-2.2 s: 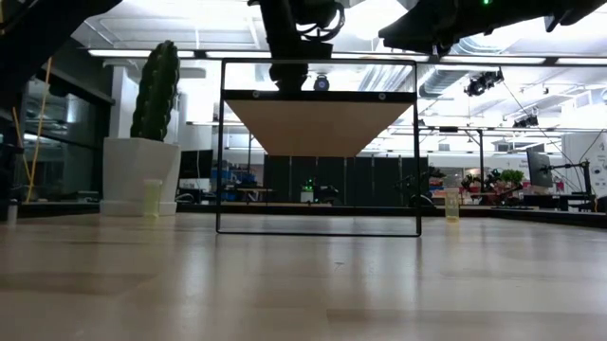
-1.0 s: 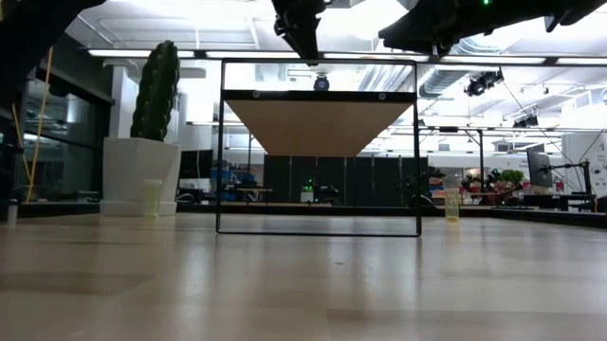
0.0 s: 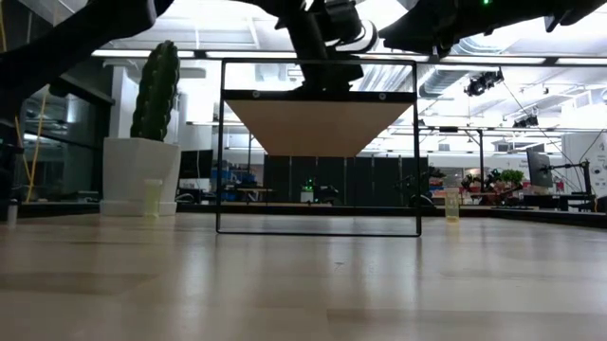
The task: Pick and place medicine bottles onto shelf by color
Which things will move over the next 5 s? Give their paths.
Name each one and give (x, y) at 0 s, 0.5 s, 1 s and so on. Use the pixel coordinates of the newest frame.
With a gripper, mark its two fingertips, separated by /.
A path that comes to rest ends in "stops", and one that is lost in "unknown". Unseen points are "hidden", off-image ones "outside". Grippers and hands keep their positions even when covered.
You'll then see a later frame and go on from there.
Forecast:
translucent teal medicine bottle: hidden hidden hidden hidden hidden hidden (336, 49) (340, 40) (347, 24) (351, 14) (350, 13)
robot's left gripper: (332, 129)/(341, 128) (328, 130)/(338, 130) (329, 137)/(335, 137) (329, 137)/(334, 137) (327, 136)/(332, 137) (321, 109)/(325, 109) (330, 49)/(334, 46) (335, 53)/(338, 48) (348, 32)/(350, 26) (350, 19)/(353, 14) (350, 18)/(353, 12)
robot's right gripper: (378, 35)/(382, 44) (378, 34)/(382, 43) (378, 34)/(382, 43) (378, 34)/(382, 43) (378, 34)/(382, 43) (378, 34)/(382, 43) (378, 33)/(382, 43) (375, 28)/(380, 38) outside/(356, 14) outside/(355, 8) outside/(352, 6)

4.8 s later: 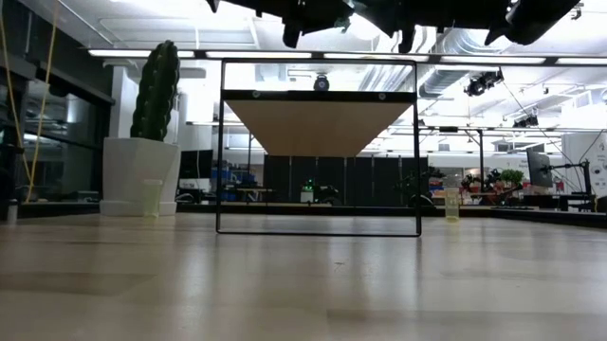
translucent teal medicine bottle: (350, 13) (350, 13) (339, 35) (328, 57) hidden hidden hidden hidden hidden hidden hidden
robot's left gripper: (350, 18)/(353, 13) (350, 18)/(353, 12) (342, 18)/(349, 3) outside outside stops
robot's right gripper: outside/(353, 8) outside/(353, 7) outside/(353, 7) (327, 41)/(332, 46) (288, 100)/(295, 102) (290, 112)/(297, 113) (291, 116)/(299, 117) stops

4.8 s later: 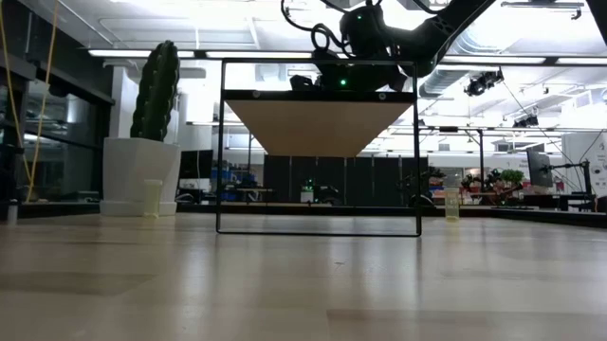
robot's right gripper: (292, 118)/(299, 119) (292, 117)/(299, 118) (289, 120)/(303, 122) (293, 126)/(308, 125) (304, 113)/(318, 114) (374, 65)/(382, 76) (405, 31)/(409, 49) (400, 24)/(402, 43) (540, 59)/(540, 88) outside outside

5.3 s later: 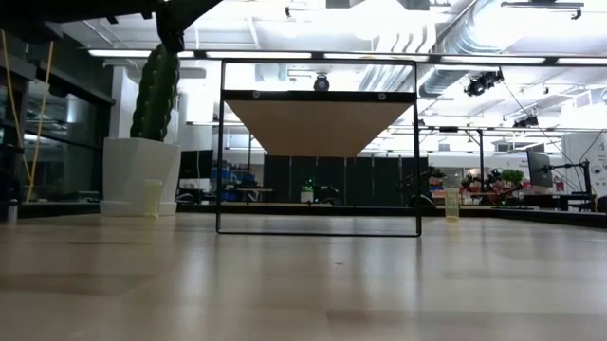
robot's left gripper: outside outside outside outside outside outside (225, 2)/outside (225, 1)/outside (231, 20)/outside (236, 22)/outside (246, 23)/outside
robot's right gripper: outside outside outside outside outside outside outside outside (343, 61)/(346, 61) (341, 88)/(344, 88) (340, 90)/(344, 91)

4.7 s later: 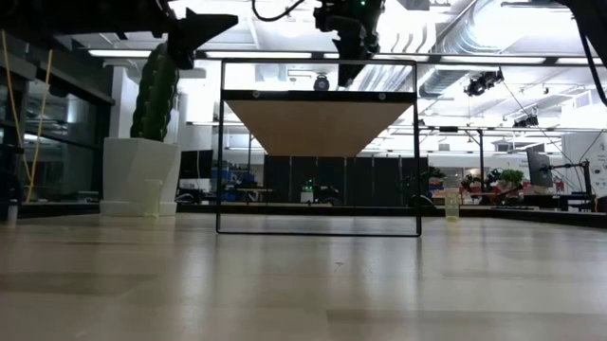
robot's left gripper: (238, 18)/outside (246, 27)/outside (245, 29)/(243, 1) (245, 29)/(243, 1) (245, 29)/(243, 1) (245, 29)/(243, 1) (245, 29)/(243, 1) (244, 38)/(242, 11) (242, 50)/(240, 23) stops
robot's right gripper: (341, 86)/(345, 87) (332, 90)/(336, 90) (333, 109)/(337, 108) (329, 111)/(333, 111) (324, 113)/(329, 114) (327, 115)/(332, 115) (324, 114)/(331, 115) (350, 94)/(355, 96) (371, 88)/(375, 88) (359, 96)/(366, 100) (346, 108)/(355, 113)

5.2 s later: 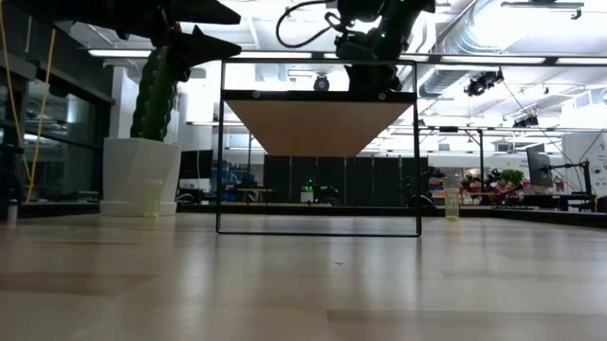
translucent teal medicine bottle: hidden hidden hidden hidden hidden (319, 36) (304, 31) (294, 36) (292, 29) (288, 29) (285, 27)
robot's left gripper: (241, 49)/(240, 22) (241, 50)/(240, 23) (241, 51)/(239, 24) (241, 51)/(239, 24) (250, 40)/(250, 12) (273, 31)/(274, 29) (280, 11)/(280, 11) (281, 14)/(281, 14) (284, 25)/(284, 25) stops
robot's right gripper: (348, 114)/(358, 119) (348, 123)/(359, 128) (348, 131)/(358, 134) (354, 112)/(358, 113) (355, 64)/(357, 70) (336, 30)/(337, 39) (323, 24)/(324, 34) (315, 34)/(316, 44) (309, 16)/(310, 27) (297, 7)/(298, 18) outside/(290, 11)

